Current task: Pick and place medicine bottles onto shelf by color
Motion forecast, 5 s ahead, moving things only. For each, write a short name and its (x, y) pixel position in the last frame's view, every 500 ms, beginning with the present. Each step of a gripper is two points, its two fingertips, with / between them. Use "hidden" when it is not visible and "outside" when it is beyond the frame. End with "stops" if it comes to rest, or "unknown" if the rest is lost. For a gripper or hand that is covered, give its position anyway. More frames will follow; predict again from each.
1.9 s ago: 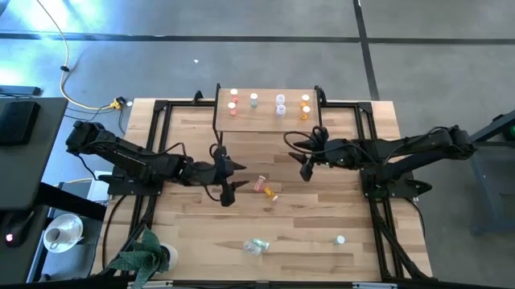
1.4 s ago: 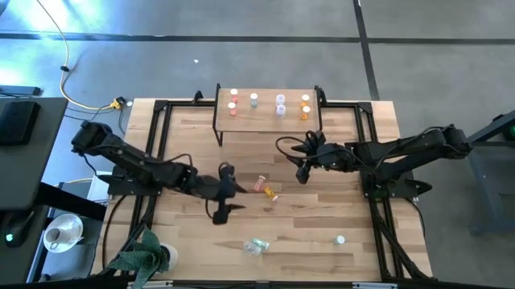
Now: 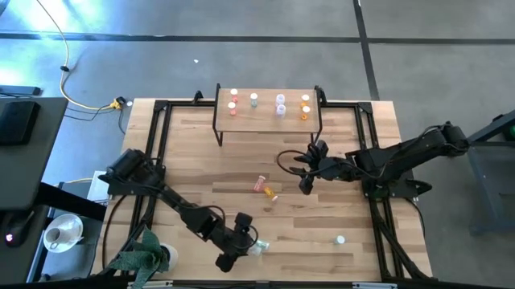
lavender medicine bottle: (253, 249) (253, 249) (253, 251) (253, 253) (254, 252) (256, 248) (264, 235) (266, 211) (256, 183) (255, 179) (255, 179)
robot's left gripper: (253, 242)/(247, 254) (253, 242)/(248, 254) (253, 243)/(247, 255) (252, 246)/(248, 254) (251, 248)/(247, 255) (257, 240)/(253, 247) (265, 231)/(260, 239) (272, 213)/(267, 220) (259, 184)/(254, 191) (257, 179)/(254, 186) (258, 179)/(254, 186)
robot's right gripper: (289, 167)/(293, 159) (289, 167)/(293, 159) (289, 167)/(293, 159) (289, 167)/(293, 159) (289, 168)/(293, 160) (287, 175)/(290, 166) (287, 179)/(289, 170) (279, 186)/(280, 176) (273, 185)/(273, 174) (268, 166)/(270, 152) (257, 186)/(255, 170)

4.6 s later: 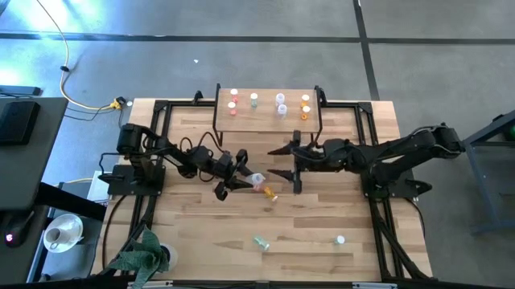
lavender medicine bottle: (255, 179) (255, 179) (255, 179) (255, 179) (263, 170) (278, 141) (290, 110) (287, 114) (285, 117) stops
robot's left gripper: (257, 179)/(254, 186) (258, 179)/(254, 186) (258, 179)/(254, 186) (258, 179)/(254, 186) (260, 176)/(256, 186) (261, 169)/(257, 181) stops
robot's right gripper: (267, 169)/(267, 154) (256, 186)/(254, 171) (256, 185)/(255, 171) (256, 183)/(255, 175) (257, 181)/(257, 173) (277, 140)/(279, 133) (288, 110)/(292, 104) (282, 120)/(285, 114) stops

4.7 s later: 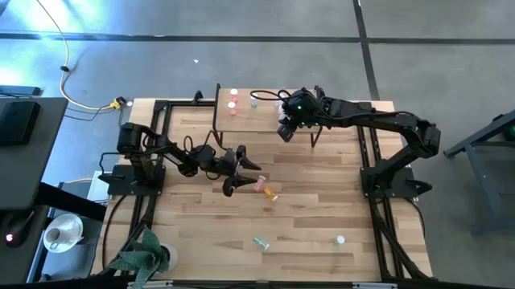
robot's right gripper: (280, 121)/(283, 116) (279, 121)/(285, 113) (281, 125)/(286, 117) (299, 161)/(302, 151) (321, 187)/(324, 178) (336, 215)/(339, 205) (340, 229)/(345, 220) (337, 239)/(342, 230) (337, 243)/(342, 234) stops

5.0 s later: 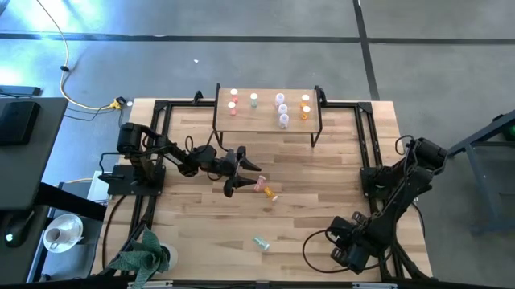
teal medicine bottle: (338, 239) (309, 218) (279, 197) (270, 176) (263, 166) (260, 170) (257, 175) (256, 176) (256, 176) (255, 174) (254, 167)
robot's right gripper: (338, 242)/(341, 237) (326, 238)/(328, 233) (290, 205)/(291, 199) (273, 176)/(274, 171) (264, 158)/(265, 153) (262, 161)/(263, 155) (257, 177)/(258, 171) (256, 179)/(257, 174) (257, 179)/(257, 174) (256, 177)/(257, 170) (246, 162)/(247, 152)

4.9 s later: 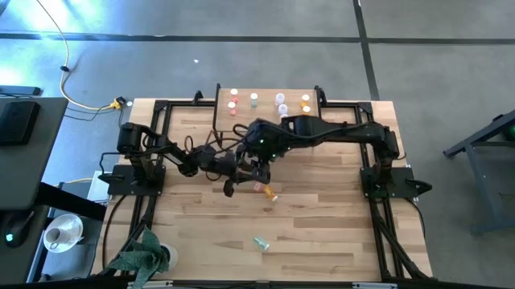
robot's right gripper: (248, 167)/(249, 157) (260, 160)/(261, 148) (275, 170)/(276, 159) (267, 177)/(268, 166) (264, 173)/(265, 163) (258, 173)/(259, 163) (254, 173)/(256, 162) stops

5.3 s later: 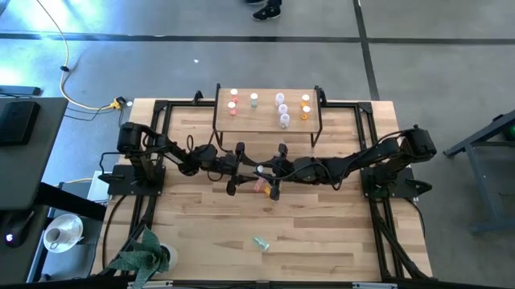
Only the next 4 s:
teal medicine bottle: (258, 170) (264, 160) (263, 117) (257, 98) (253, 107) stops
robot's left gripper: (261, 168)/(259, 179) (257, 161)/(255, 174) (243, 147)/(241, 161) (231, 135)/(231, 149) stops
robot's right gripper: (253, 171)/(255, 165) (257, 161)/(258, 155) (255, 119)/(258, 114) (251, 100)/(255, 96) (246, 108)/(250, 104) stops

